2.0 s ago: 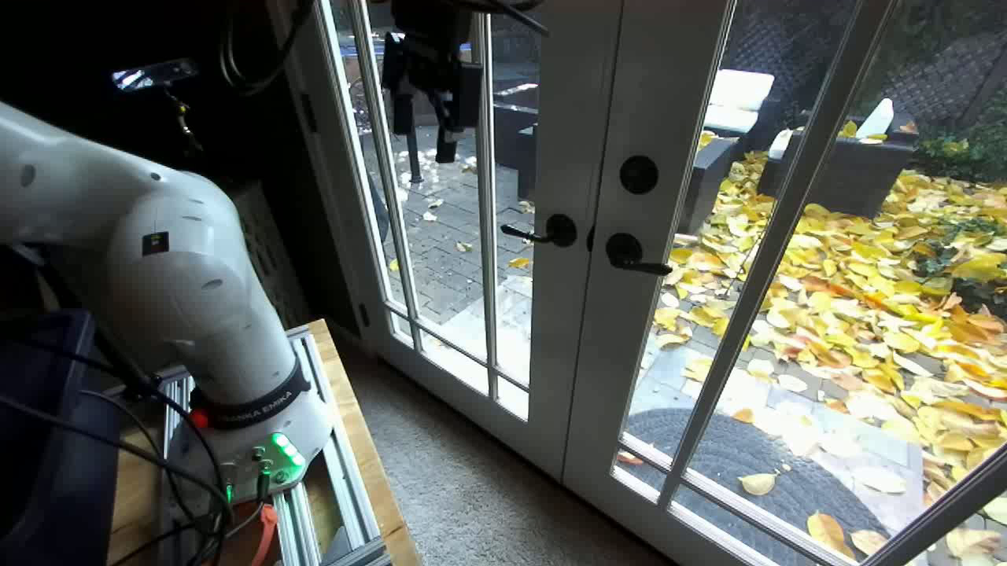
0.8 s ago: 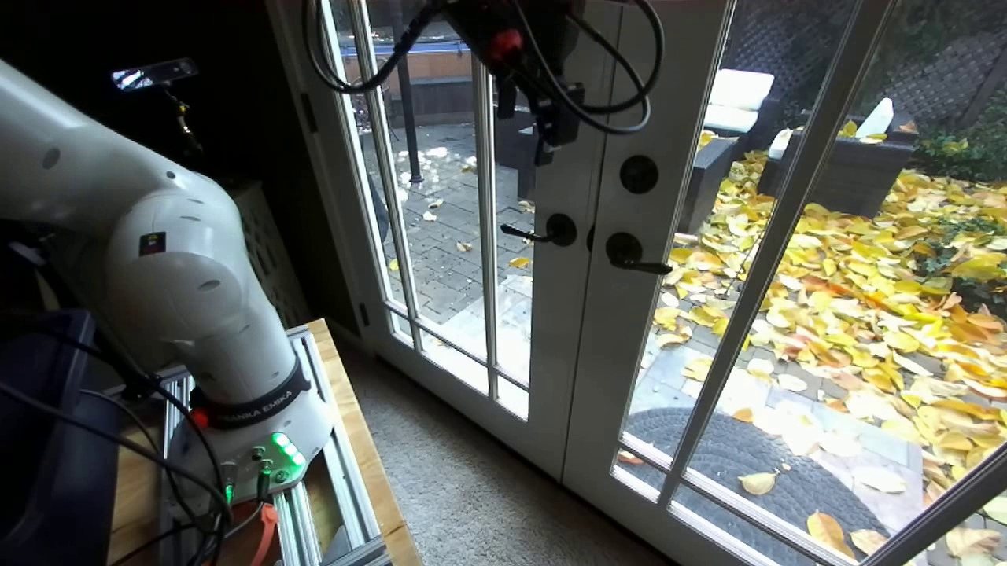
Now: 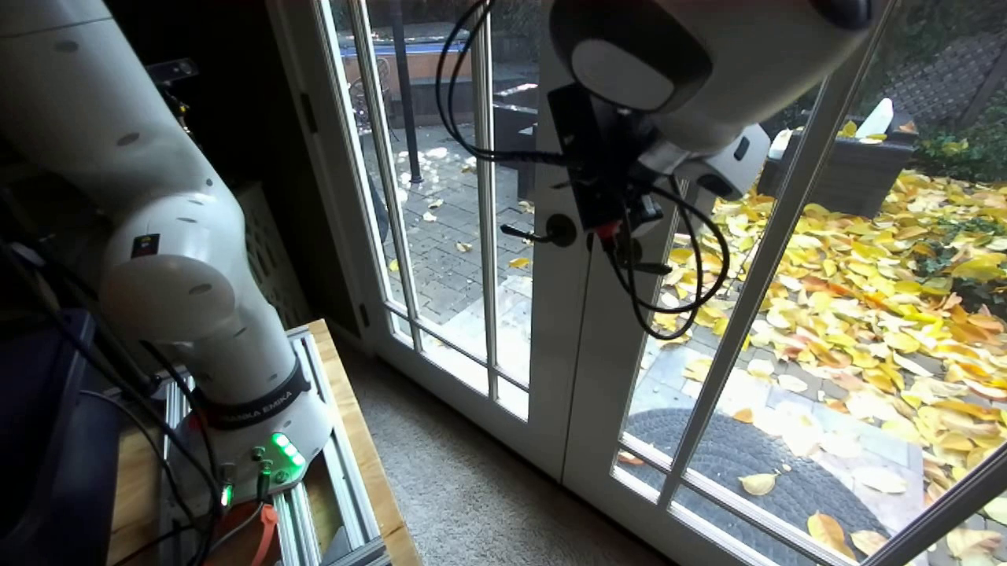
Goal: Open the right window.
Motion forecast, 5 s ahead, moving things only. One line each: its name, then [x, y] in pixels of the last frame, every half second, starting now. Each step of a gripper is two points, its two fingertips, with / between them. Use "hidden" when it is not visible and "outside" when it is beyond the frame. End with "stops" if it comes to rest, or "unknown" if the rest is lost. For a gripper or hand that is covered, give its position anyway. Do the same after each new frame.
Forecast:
gripper: [609, 224]/[592, 163] [636, 265]/[628, 207] [649, 289]/[646, 232] [652, 290]/[650, 238] [653, 277]/[651, 253] [653, 272]/[651, 258] [642, 254]/[636, 241] [624, 253]/[615, 243] [498, 257]/[489, 247] [481, 223]/[462, 199] [564, 224]/[537, 164]

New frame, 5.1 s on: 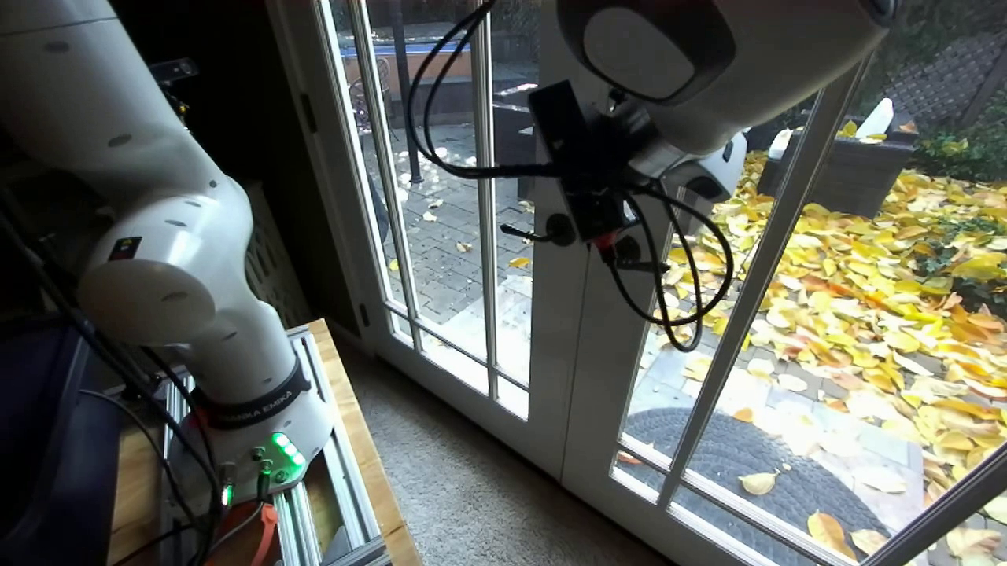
white glass door with lever handle and deadbolt: [796, 270] [796, 270] [796, 270] [796, 270] [796, 270] [796, 270] [795, 272] [789, 276] [781, 280] [773, 285] [771, 286]
gripper: [576, 232]/[552, 171] [601, 235]/[582, 174] [656, 271]/[644, 213] [681, 295]/[676, 240] [664, 299]/[663, 263] [659, 272]/[659, 263] [648, 252]/[648, 246] [632, 249]/[631, 243] [616, 277]/[614, 271] [618, 282]/[616, 275] [652, 265]/[627, 230]

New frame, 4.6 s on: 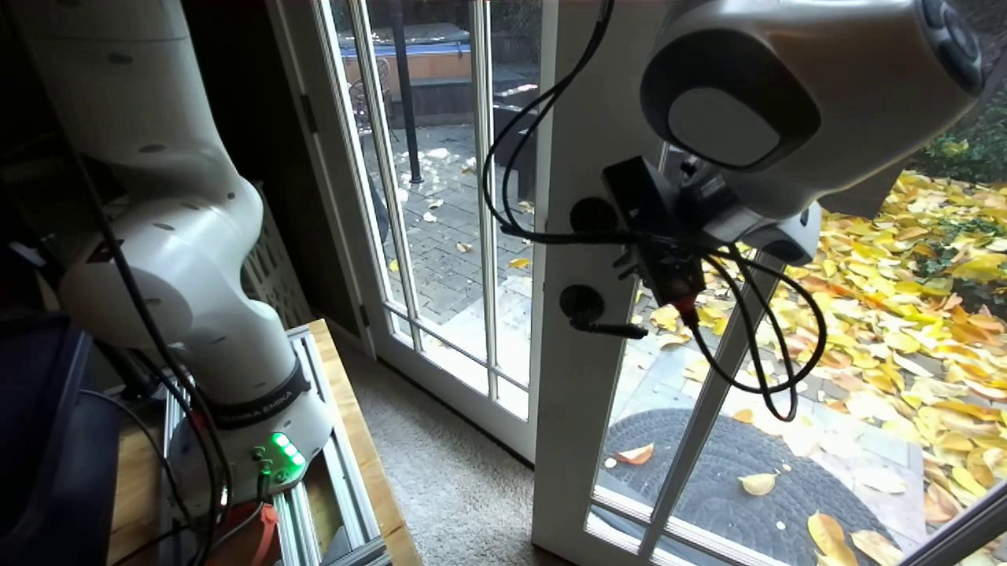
gripper: [623, 275]/[619, 265] [662, 268]/[628, 227] [648, 273]/[578, 227] [578, 257]/[510, 226] [552, 230]/[486, 214] [477, 166]/[419, 174] [452, 107]/[397, 140] [501, 51]/[457, 103] [559, 54]/[514, 106] [580, 58]/[535, 110] [571, 71]/[524, 122]

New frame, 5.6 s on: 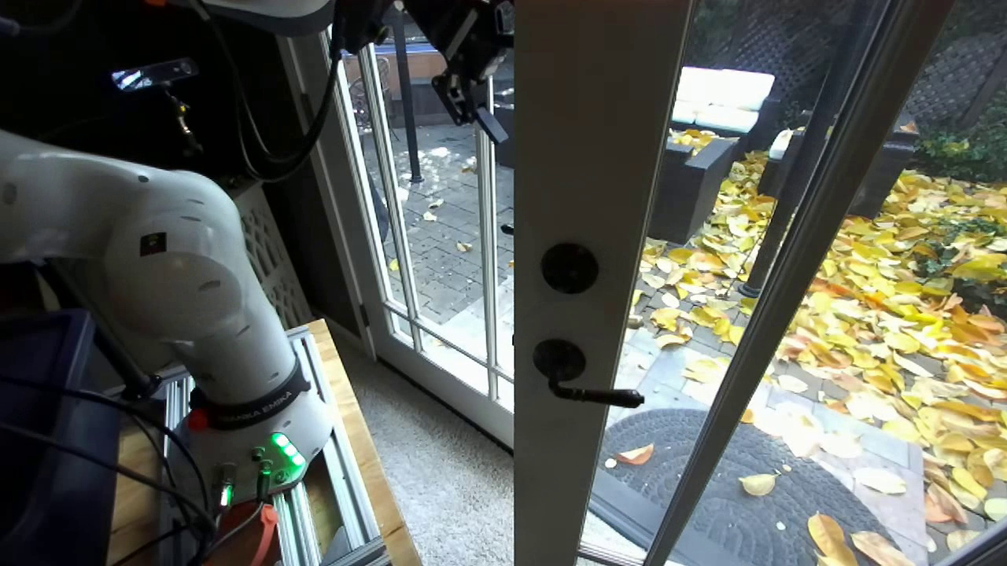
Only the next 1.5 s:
gripper: [552, 87]/[504, 140] [546, 103]/[498, 156] [527, 123]/[481, 167] [500, 148]/[455, 159]

